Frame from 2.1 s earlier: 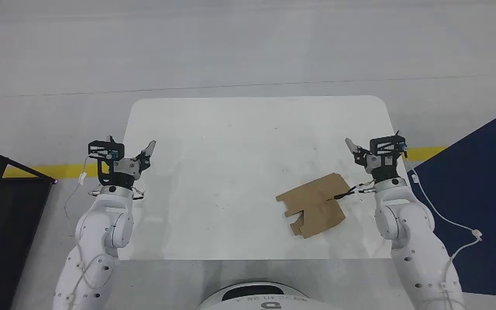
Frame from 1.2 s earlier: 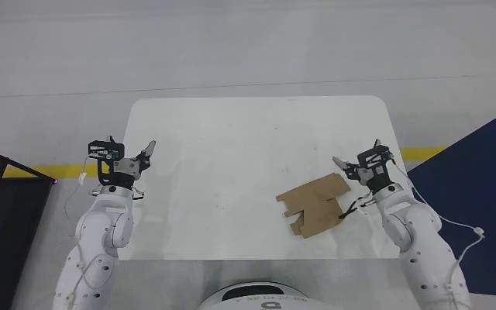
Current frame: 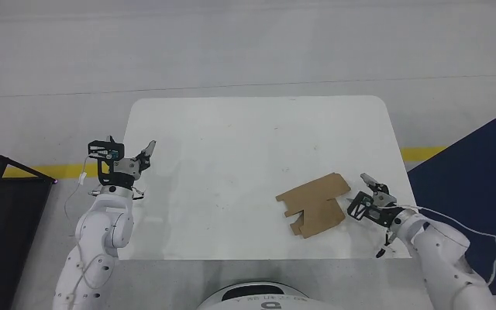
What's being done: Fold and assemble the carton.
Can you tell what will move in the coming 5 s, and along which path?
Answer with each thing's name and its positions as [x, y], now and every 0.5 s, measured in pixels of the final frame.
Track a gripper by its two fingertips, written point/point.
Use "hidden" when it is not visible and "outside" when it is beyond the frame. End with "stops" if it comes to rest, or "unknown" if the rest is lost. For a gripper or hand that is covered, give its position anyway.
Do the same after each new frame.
brown cardboard carton: [314, 204] [314, 204] [312, 203] [316, 182] [347, 146] [355, 139] [352, 133] [346, 125] [340, 116] [323, 120] [297, 132]
robot's right gripper: [347, 200]/[367, 172] [342, 198]/[353, 176] [334, 193]/[338, 178] [333, 176]/[333, 175] [390, 132]/[390, 132] [387, 133]/[387, 133] [382, 119]/[382, 119] [379, 106]/[380, 106] [368, 106]/[369, 105] [365, 105]/[366, 105] [315, 116]/[315, 116]

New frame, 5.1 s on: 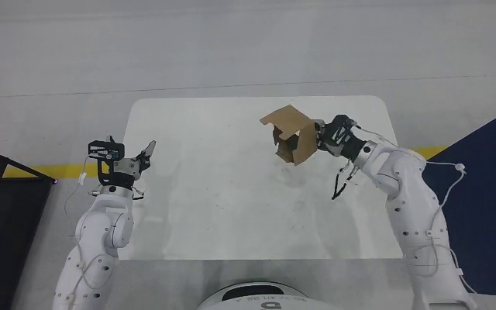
brown cardboard carton: [292, 135] [290, 143] [281, 140] [281, 136] [280, 136] [282, 135] [292, 131] [291, 122] [287, 112] [265, 126] [260, 126]
robot's left gripper: [110, 138]/[161, 145] [110, 138]/[161, 145] [110, 138]/[161, 145] [110, 138]/[161, 145] [110, 138]/[161, 145] [110, 138]/[161, 145] [129, 137]/[174, 147] [207, 144]/[228, 177] [230, 143]/[250, 180] [241, 131]/[271, 164] [229, 123]/[266, 148]
robot's right gripper: [306, 123]/[306, 123] [288, 136]/[288, 136] [280, 144]/[280, 144] [280, 150]/[280, 150] [279, 148]/[279, 148] [293, 143]/[294, 143] [302, 141]/[302, 141] [302, 132]/[302, 132] [291, 126]/[291, 126] [274, 136]/[275, 135] [275, 139]/[275, 139]

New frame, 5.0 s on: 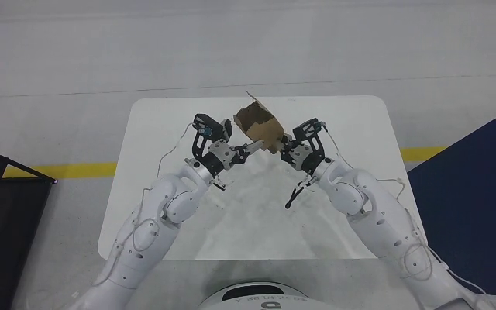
brown cardboard carton: [260, 126] [254, 126] [250, 125] [255, 133] [268, 132] [268, 138] [264, 146] [261, 154] [260, 156] stops
robot's left gripper: [229, 123]/[266, 148] [219, 123]/[252, 142] [220, 123]/[254, 143] [203, 119]/[237, 134] [179, 140]/[209, 164] [213, 142]/[238, 172] [196, 110]/[227, 132] [216, 115]/[247, 158] [223, 123]/[252, 167] [225, 122]/[254, 165] [217, 123]/[246, 163]
robot's right gripper: [275, 139]/[275, 139] [273, 144]/[273, 144] [269, 146]/[269, 145] [271, 146]/[271, 146] [288, 135]/[289, 135] [284, 142]/[284, 142] [276, 154]/[276, 153] stops

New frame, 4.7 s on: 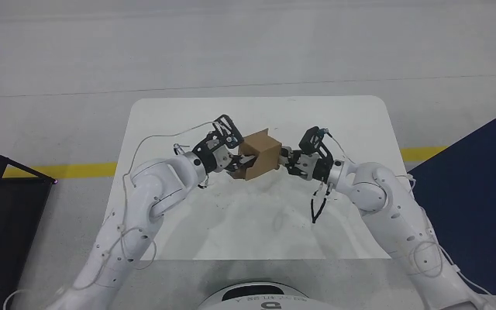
brown cardboard carton: [257, 155] [257, 153] [257, 154] [268, 146] [264, 161] [263, 164] [262, 164] [261, 164] [258, 165] stops
robot's left gripper: [227, 121]/[256, 164] [214, 125]/[243, 165] [203, 124]/[234, 161] [197, 120]/[230, 154] [172, 111]/[208, 142] [211, 108]/[243, 152] [228, 111]/[256, 160] [215, 108]/[243, 157] [235, 112]/[257, 163] [212, 102]/[240, 152] [225, 122]/[242, 176]

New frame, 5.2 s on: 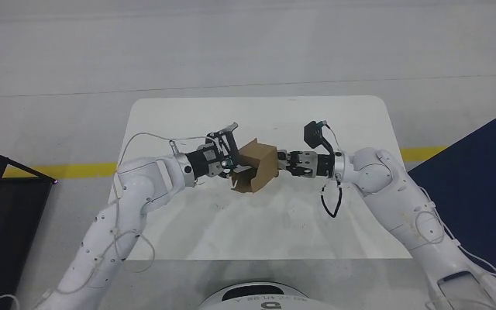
brown cardboard carton: [255, 166] [258, 165] [259, 162] [259, 161] [260, 162] [260, 163] [260, 163] [260, 162] [260, 160] [263, 155] [266, 151]
robot's left gripper: [233, 122]/[250, 174] [230, 119]/[248, 171] [194, 121]/[219, 171] [215, 127]/[237, 176] [224, 126]/[246, 174] [217, 122]/[239, 172] [235, 123]/[253, 184] [241, 122]/[258, 176] [207, 101]/[239, 150] [195, 143]/[219, 191] [222, 152]/[241, 204]
robot's right gripper: [270, 161]/[270, 160] [272, 160]/[272, 160] [275, 157]/[275, 157] [274, 157]/[274, 157] [274, 160]/[274, 159] [275, 159]/[275, 158] [274, 159]/[274, 158] [275, 158]/[275, 158] [275, 158]/[275, 157] [277, 152]/[278, 152] [279, 149]/[279, 149]

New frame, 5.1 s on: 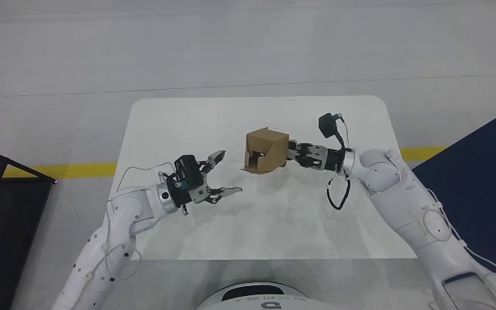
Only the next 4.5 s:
brown cardboard carton: [267, 150] [263, 151] [261, 153] [260, 152] [259, 155] stops
robot's left gripper: [223, 150]/[242, 198] [239, 145]/[252, 181] [234, 136]/[252, 180] [226, 131]/[245, 175] [234, 129]/[253, 171] [233, 127]/[253, 171] [234, 129]/[253, 169] [226, 125]/[247, 166] [230, 129]/[251, 171] [230, 129]/[251, 168]
robot's right gripper: [279, 149]/[279, 149] [275, 151]/[275, 151] [274, 152]/[274, 152] [273, 154]/[274, 153] [273, 156]/[273, 155] stops

